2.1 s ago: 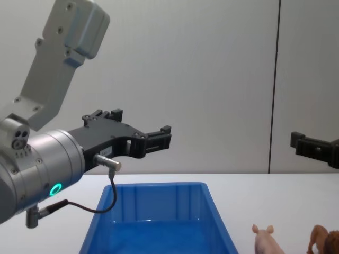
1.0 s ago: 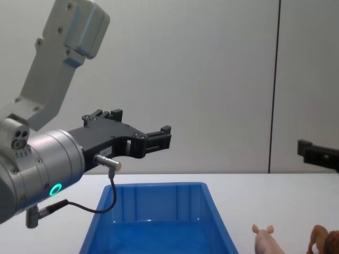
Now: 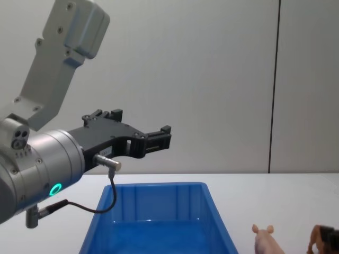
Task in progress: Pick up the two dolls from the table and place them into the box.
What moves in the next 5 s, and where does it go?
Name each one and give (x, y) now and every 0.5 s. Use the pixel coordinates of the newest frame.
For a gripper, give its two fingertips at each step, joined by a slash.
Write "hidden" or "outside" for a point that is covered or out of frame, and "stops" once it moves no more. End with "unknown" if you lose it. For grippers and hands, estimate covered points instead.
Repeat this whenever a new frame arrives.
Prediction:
brown toy lion: (327, 244) (328, 245) (321, 222) (313, 193) (258, 174) (189, 231) (179, 239) (170, 247) (166, 250) stops
pink toy pig: (267, 244) (267, 244) (267, 244) (267, 244) (267, 244) (267, 244) (267, 244) (267, 244) (267, 244) (267, 244) (266, 234)
robot's right gripper: (322, 236)/outside (320, 250)/outside (323, 242)/outside (304, 196)/(320, 190) (251, 163)/(266, 157) (199, 175)/(222, 166) (203, 178)/(235, 165) (236, 195)/(269, 181) (254, 239)/(287, 221) outside/(283, 247) outside

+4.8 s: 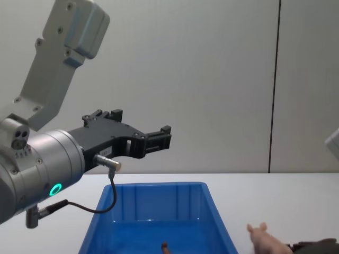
pink toy pig: (268, 244) (264, 218) (246, 189) (202, 183) (152, 223) (132, 239) stops
robot's left gripper: (119, 116)/(164, 133) (119, 116)/(164, 133) (119, 116)/(164, 133) (119, 116)/(164, 133) (119, 116)/(164, 133) (119, 116)/(164, 133) (111, 119)/(157, 136) (63, 149)/(112, 167) (20, 194)/(73, 214) (6, 238)/outside outside
robot's right gripper: outside/(276, 253) (263, 245)/(277, 239) (245, 196)/(258, 190) (200, 179)/(216, 173) (179, 179)/(211, 167) (216, 179)/(247, 165) (241, 183)/(271, 167) (248, 183)/(278, 167) (250, 184)/(280, 167) stops

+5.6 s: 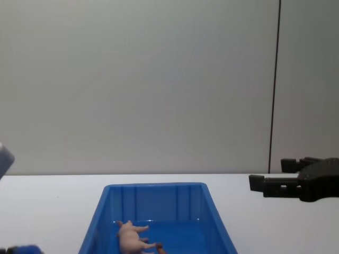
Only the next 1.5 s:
blue toy figure: (27, 252) (53, 206) (117, 185) (178, 229)
robot's left gripper: outside (48, 194)/(66, 203) (111, 161)/(137, 175) (140, 140)/(180, 164)

